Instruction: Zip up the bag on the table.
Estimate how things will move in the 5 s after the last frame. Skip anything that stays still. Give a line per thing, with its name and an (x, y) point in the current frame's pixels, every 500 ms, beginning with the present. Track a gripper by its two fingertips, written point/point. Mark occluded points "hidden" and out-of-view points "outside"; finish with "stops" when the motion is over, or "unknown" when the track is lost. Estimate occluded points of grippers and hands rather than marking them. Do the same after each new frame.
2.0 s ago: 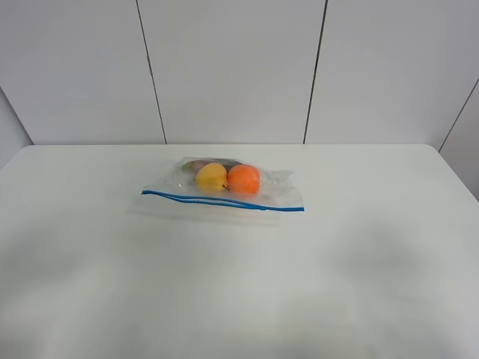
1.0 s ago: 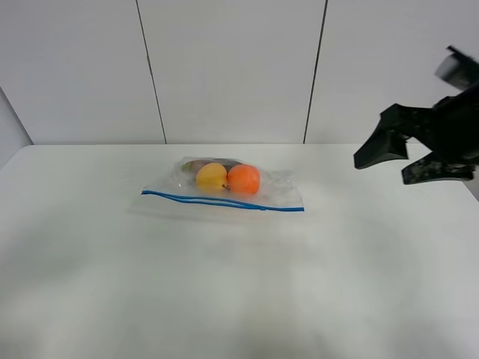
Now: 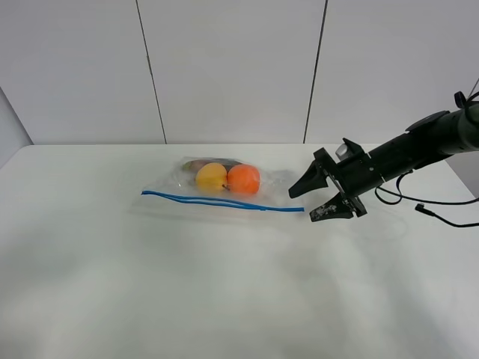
clear zip bag with blue zipper and fruit inside: (225, 186) (225, 186) (225, 185) (225, 185) (225, 184) (225, 184) (225, 185) (220, 175) stops
right gripper: (290, 195)/(311, 218) (288, 200)/(302, 216) (287, 201)/(298, 214) (280, 202)/(289, 213) (281, 203)/(288, 211) (281, 202)/(287, 208) (283, 201)/(286, 206) (274, 172)/(276, 178) stops

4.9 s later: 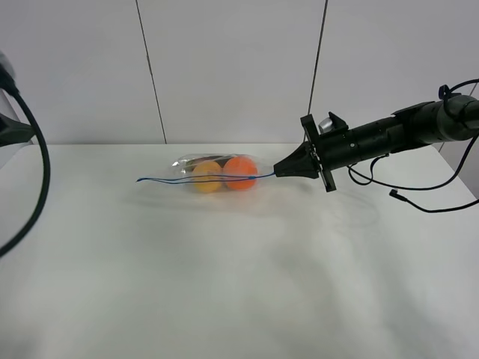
left gripper: (34, 132)/(9, 84) (160, 156)/(143, 115) (244, 186)/(232, 147) (260, 191)/(251, 163) (258, 188)/(251, 165) (254, 181)/(251, 172) (253, 179)/(251, 174) (246, 176)/(245, 173) (209, 168)/(207, 165) (168, 161)/(167, 158) (150, 159)/(149, 156)

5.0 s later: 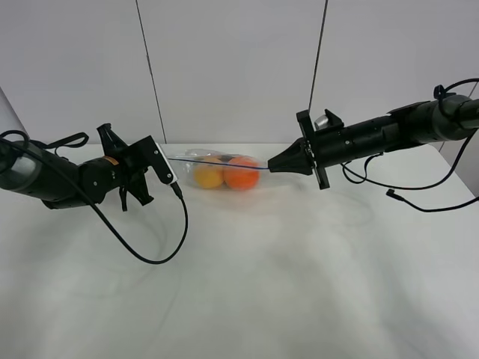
clear zip bag with blue zipper and fruit inside: (218, 169) (222, 171) (222, 171) (222, 171) (222, 171) (222, 171) (222, 171) (222, 171) (222, 171) (223, 173) (226, 181)
left gripper: (150, 159)/(149, 156) (146, 167)/(132, 151) (124, 182)/(94, 159) (129, 194)/(89, 192) (109, 191)/(62, 195) (77, 214)/(20, 220) (34, 264)/(0, 269) outside outside outside outside
right gripper: (267, 164)/(270, 171) (273, 168)/(275, 174) (273, 168)/(276, 174) (273, 168)/(276, 174) (273, 168)/(276, 174) (273, 168)/(276, 174) (273, 168)/(276, 174) (274, 168)/(276, 175) (274, 169)/(276, 175) (279, 170)/(285, 177) (316, 168)/(351, 174)

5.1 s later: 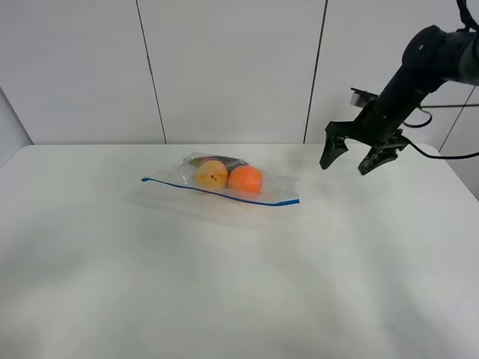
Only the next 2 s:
right gripper: (323, 168)/(362, 174) (361, 177)/(408, 174) (414, 258)/(476, 254) (438, 313)/(478, 313) outside

